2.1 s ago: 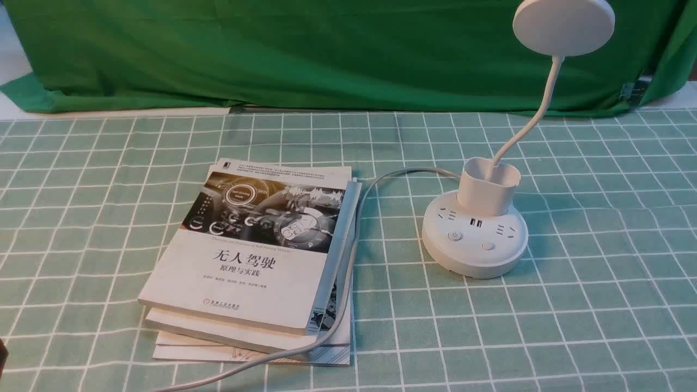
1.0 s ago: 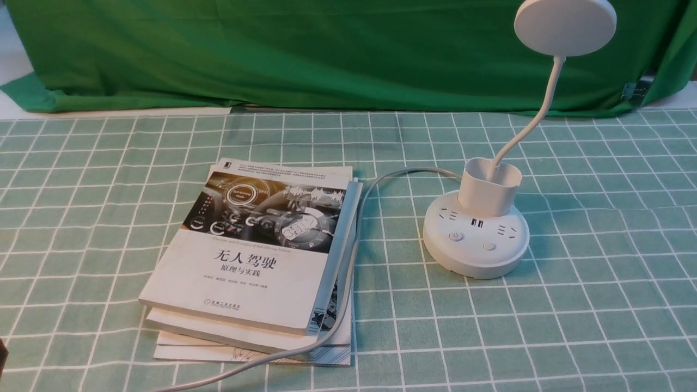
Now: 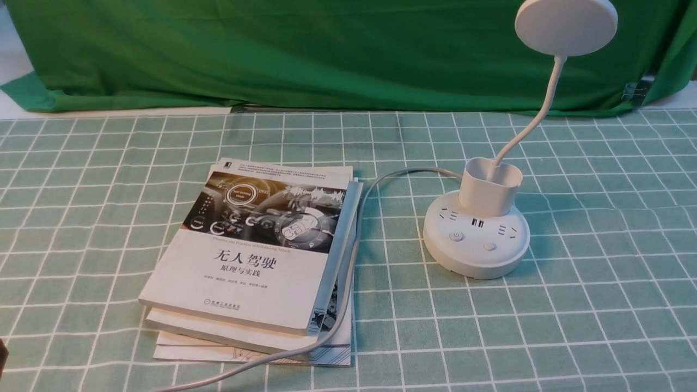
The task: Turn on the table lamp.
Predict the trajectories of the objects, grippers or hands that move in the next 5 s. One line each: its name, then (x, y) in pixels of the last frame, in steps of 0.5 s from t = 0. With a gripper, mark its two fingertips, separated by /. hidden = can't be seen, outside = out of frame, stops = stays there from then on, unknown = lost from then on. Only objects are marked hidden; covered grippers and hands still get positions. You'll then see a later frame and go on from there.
robot's right gripper: outside outside (589, 223)/(592, 222) (511, 230)/(514, 230) (499, 236)/(501, 235) (498, 232)/(500, 231) (487, 242)/(490, 241) (486, 235)/(489, 235) stops

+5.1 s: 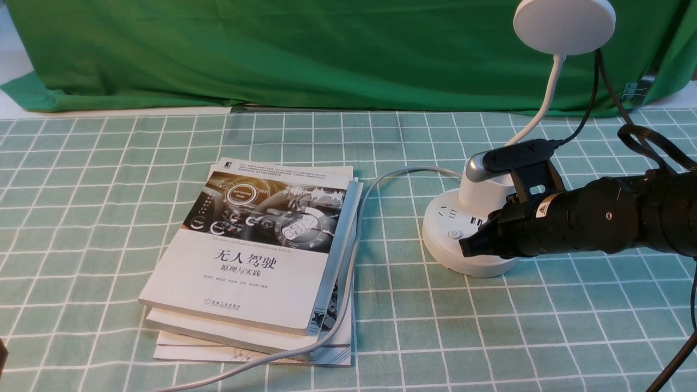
robot's right gripper: (485, 236)/(488, 235) (486, 239)/(488, 238) (485, 244)/(488, 243) (524, 195)/(528, 194) (694, 206)/outside outside outside outside outside stops

